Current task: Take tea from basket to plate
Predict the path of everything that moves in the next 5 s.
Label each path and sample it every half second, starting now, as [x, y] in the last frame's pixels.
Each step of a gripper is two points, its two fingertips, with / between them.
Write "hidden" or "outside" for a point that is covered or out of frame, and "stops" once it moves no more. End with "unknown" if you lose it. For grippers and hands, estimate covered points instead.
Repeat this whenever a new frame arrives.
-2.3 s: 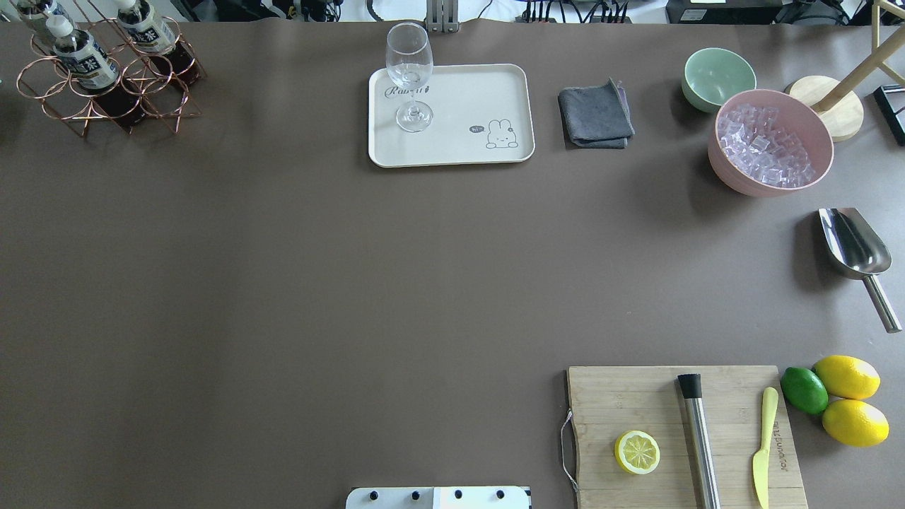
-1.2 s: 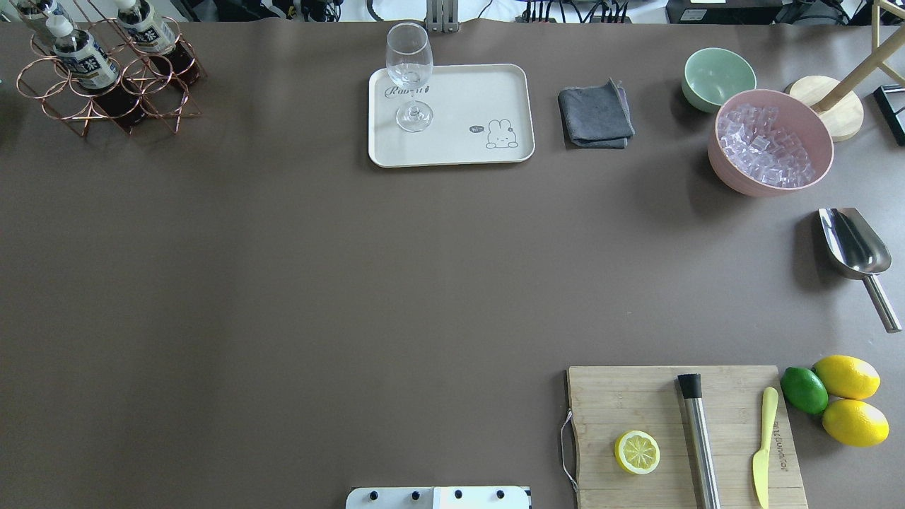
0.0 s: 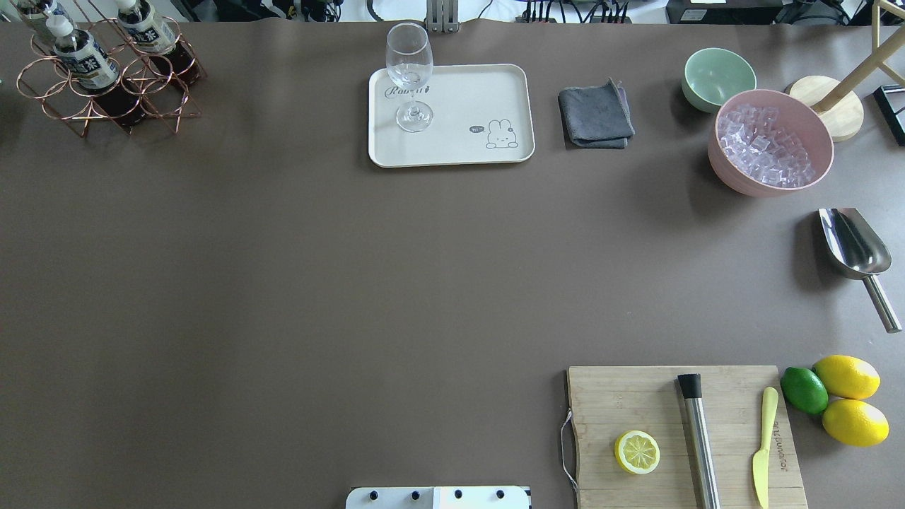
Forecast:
copper wire basket: [106, 73] [106, 73] [106, 73] [106, 73] [106, 73] [106, 73] [106, 73] [106, 73] [106, 73] [106, 73] [90, 63]
tea bottle with white cap: [96, 73] [96, 73] [96, 73] [96, 73] [96, 73] [96, 73] [96, 73] [96, 73] [96, 73] [95, 73] [78, 62]
tea bottle with white cap: [59, 35] [59, 35] [59, 35] [59, 35] [59, 35] [59, 35] [59, 35] [59, 35] [59, 35] [59, 35] [42, 26]

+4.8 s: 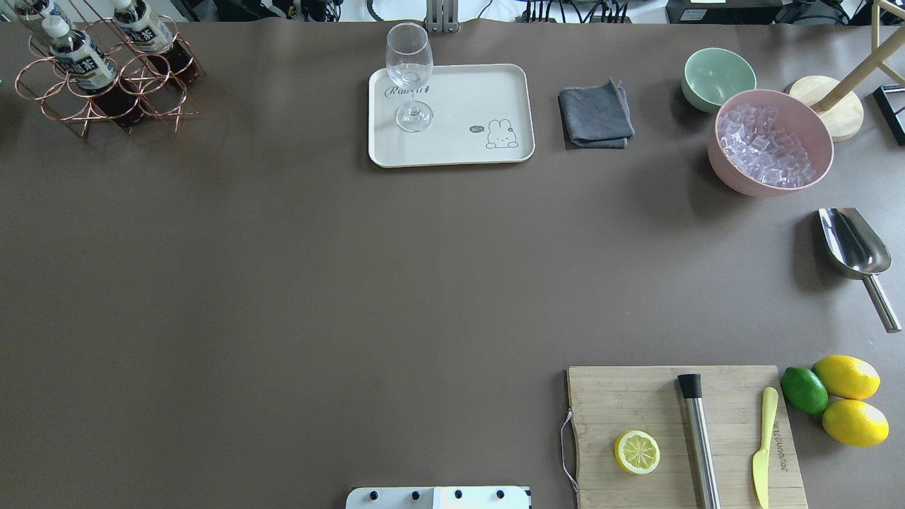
copper wire basket: [105, 73] [73, 51] [56, 46] [37, 72] [5, 120] [71, 120] [164, 162] [259, 207] [339, 241] [373, 266] [399, 292]
tea bottle with white cap: [153, 38] [135, 21] [117, 14] [86, 33] [10, 84] [114, 58] [217, 110] [320, 165] [405, 207] [439, 230] [463, 254]
tea bottle with white cap: [93, 73] [59, 48] [37, 44] [14, 73] hidden [59, 136] [153, 179] [250, 224] [332, 261] [366, 287] [393, 312]
tea bottle with white cap: [57, 35] [25, 15] hidden hidden hidden [6, 93] [102, 129] [203, 166] [287, 199] [323, 228] [350, 255]
left gripper: outside outside outside outside outside outside outside outside [307, 167]/[302, 139] [342, 198]/[337, 172] [370, 225]/[367, 200]
right gripper: outside outside outside outside outside outside outside outside [806, 203]/[855, 212] [737, 190]/[788, 206] [634, 179]/[688, 206]

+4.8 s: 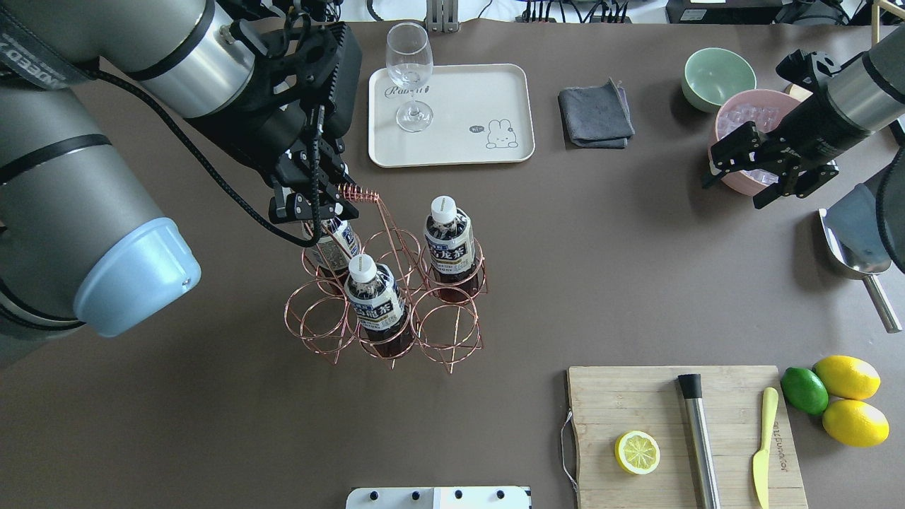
copper wire basket: [386, 286] [414, 299] [412, 303] [414, 300] stops
tea bottle with white cap: [451, 250] [478, 260] [477, 270] [479, 267] [479, 266] [480, 266] [481, 266] [482, 263] [483, 260] [491, 222] [499, 167]
tea bottle with white cap: [379, 307] [410, 319] [407, 325] [412, 324] stops
tea bottle with white cap: [337, 249] [367, 263] stops
left gripper: [355, 212]/[351, 187] [390, 240]/[387, 216] [397, 241]/[394, 217] [403, 236]/[399, 212] stops
right gripper: [704, 185]/[755, 205] [547, 171]/[605, 208] [518, 165]/[575, 203] [471, 181]/[529, 216] [458, 212]/[502, 236] [458, 219]/[498, 241] [458, 226]/[495, 246] [462, 227]/[495, 244] [469, 224]/[499, 239] [480, 175]/[511, 193] [491, 105]/[522, 129]

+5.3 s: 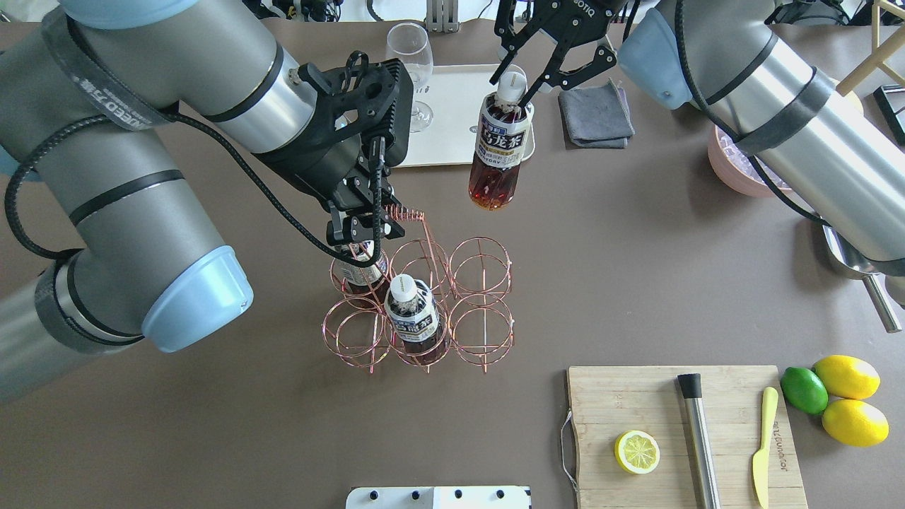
copper wire basket: [419, 296] [420, 284] [371, 243] [189, 164] [77, 120] [44, 86] [104, 70] [114, 64] [118, 59] [105, 59] [119, 75]
tea bottle with white cap: [501, 143] [514, 116] [515, 98] [504, 90] [496, 86] stops
tea bottle with white cap: [414, 318] [412, 303] [363, 265] [177, 180] [60, 131] [23, 98] [84, 71] [96, 64] [101, 61] [89, 59] [106, 78]
tea bottle with white cap: [363, 264] [370, 247] [311, 202] [118, 146] [11, 116] hidden [59, 34] [66, 30] [73, 25] [65, 25] [70, 40]
left gripper: [402, 232]/[397, 206] [391, 222]/[387, 196] [311, 165]/[302, 134] outside outside outside outside outside outside outside outside
right gripper: [492, 81]/[522, 105] [507, 61]/[536, 79] [506, 52]/[532, 65] [492, 51]/[518, 62] [484, 51]/[511, 59] [484, 51]/[511, 59] [477, 50]/[518, 63] [506, 54]/[552, 70] [540, 61]/[590, 79] [615, 108]/[666, 119] [837, 148]/[817, 244]

